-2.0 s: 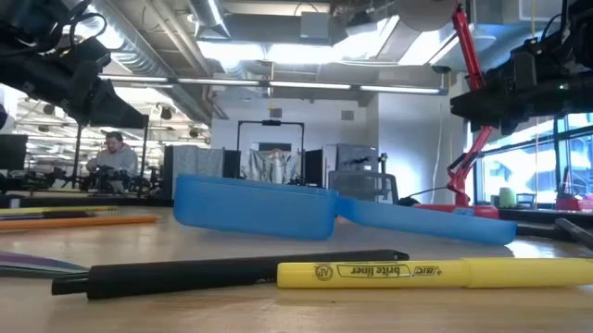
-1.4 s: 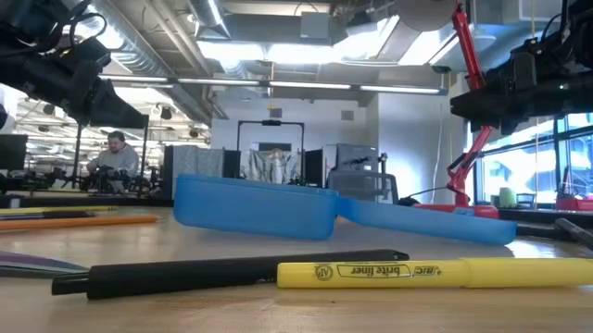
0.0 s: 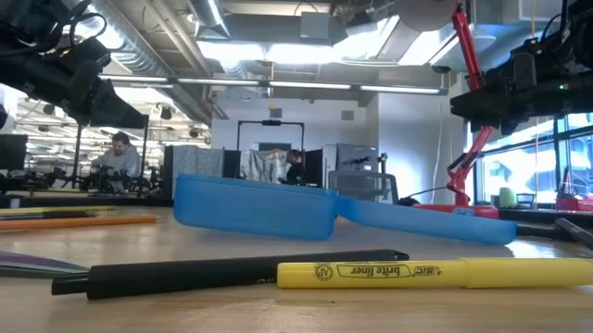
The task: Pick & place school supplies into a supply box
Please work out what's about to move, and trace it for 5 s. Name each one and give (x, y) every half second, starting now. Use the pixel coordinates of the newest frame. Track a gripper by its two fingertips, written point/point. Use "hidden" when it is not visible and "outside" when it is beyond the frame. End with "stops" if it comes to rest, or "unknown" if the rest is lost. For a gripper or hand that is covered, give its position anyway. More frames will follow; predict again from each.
robot's left gripper: (144, 127)/(147, 124) (144, 127)/(147, 124) (144, 127)/(147, 124) (144, 127)/(147, 124) (144, 127)/(147, 124) (145, 125)/(148, 122) (161, 87)/(160, 79) (175, 102)/(174, 94) (169, 115)/(178, 113) (162, 135)/(171, 133) (163, 136)/(171, 135)

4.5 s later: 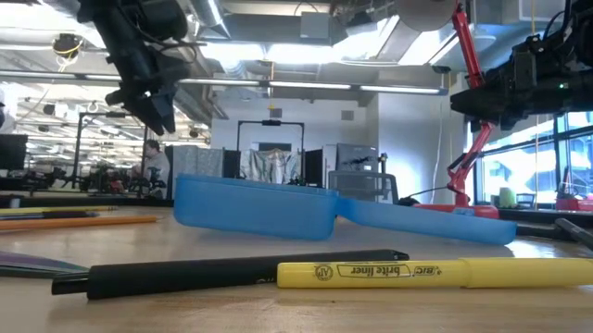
dark marker with light label: hidden hidden hidden hidden hidden hidden hidden hidden (273, 144) (272, 130) (265, 192)
robot's left gripper: (162, 135)/(171, 133) (163, 136)/(171, 135) (222, 115)/(228, 109) (279, 159)/(282, 155) (306, 185)/(309, 183) (299, 210)/(303, 210) (297, 220)/(299, 220) (296, 217)/(296, 217) (277, 155)/(277, 155) (263, 125)/(259, 125) (263, 199)/(258, 199)

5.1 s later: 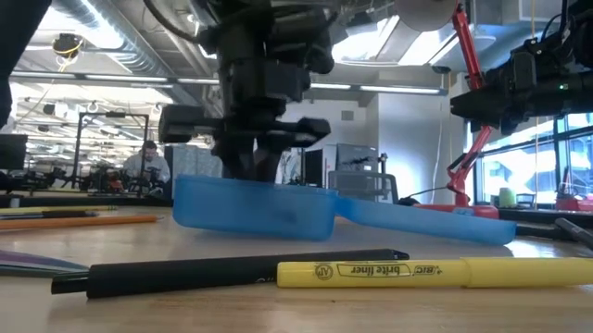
robot's left gripper: (262, 207)/(257, 207) (268, 213)/(258, 214) (275, 207)/(257, 210) (302, 134)/(291, 135) (249, 146)/(241, 145) (233, 95)/(233, 90) (208, 103)/(210, 99) (205, 107)/(207, 104) (204, 108)/(207, 104) (201, 115)/(204, 112) (196, 127)/(198, 124)
robot's right gripper: (448, 105)/(449, 113) (449, 105)/(449, 113) (449, 105)/(449, 113) (448, 105)/(449, 113) (448, 105)/(449, 113) (448, 105)/(449, 113) (449, 102)/(449, 112) (433, 85)/(433, 98) (375, 118)/(382, 124) (325, 176)/(335, 176) (320, 204)/(330, 202)

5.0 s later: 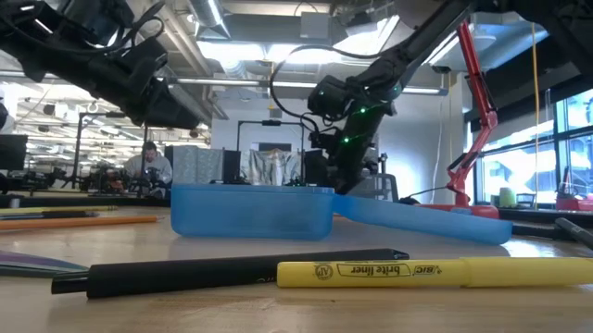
robot's right gripper: (320, 204)/(330, 202) (324, 211)/(335, 210) (324, 225)/(333, 224) (330, 226)/(331, 226) (328, 216)/(328, 215) (323, 206)/(323, 206) (382, 204)/(383, 203) (406, 210)/(407, 208) (403, 215)/(407, 209) (400, 216)/(404, 214) (403, 230)/(408, 229)

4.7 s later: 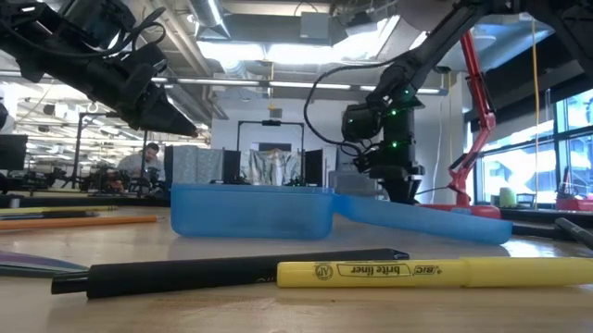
pencil with eraser: hidden hidden hidden hidden (322, 160) (294, 144) (272, 160) (269, 186) hidden hidden hidden
robot's right gripper: (398, 220)/(402, 218) (402, 230)/(404, 230) (402, 224)/(402, 224) (394, 209)/(394, 209) (365, 192)/(365, 192) (311, 152)/(308, 150) (279, 185)/(276, 183) (281, 191)/(273, 185) (307, 134)/(300, 131) (530, 120)/(516, 125) (588, 198)/(552, 197)

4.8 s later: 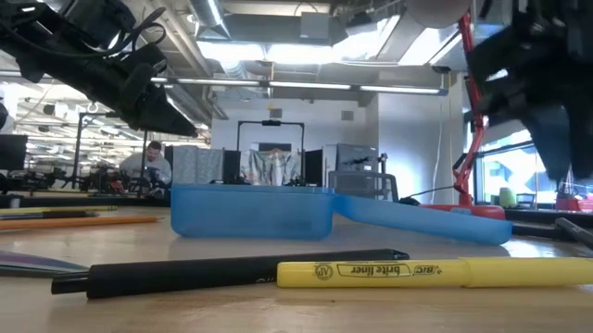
blue plastic supply box: (321, 214) (321, 214) (321, 214) (321, 214) (315, 214) (291, 214) (291, 214) (333, 213) (352, 215) stops
dark grey pen: (580, 235) (580, 235) (580, 235) (579, 235) (554, 213) (441, 121) (284, 145) hidden hidden hidden hidden
robot's right gripper: (581, 180)/(557, 181) (591, 196)/(544, 196) outside/(546, 223) outside/(564, 245) (570, 217)/(559, 215) (414, 113)/(413, 114) (257, 144)/(261, 146) (274, 208)/(278, 209) (278, 215)/(289, 217) (354, 152)/(360, 154) (554, 145)/(560, 145)

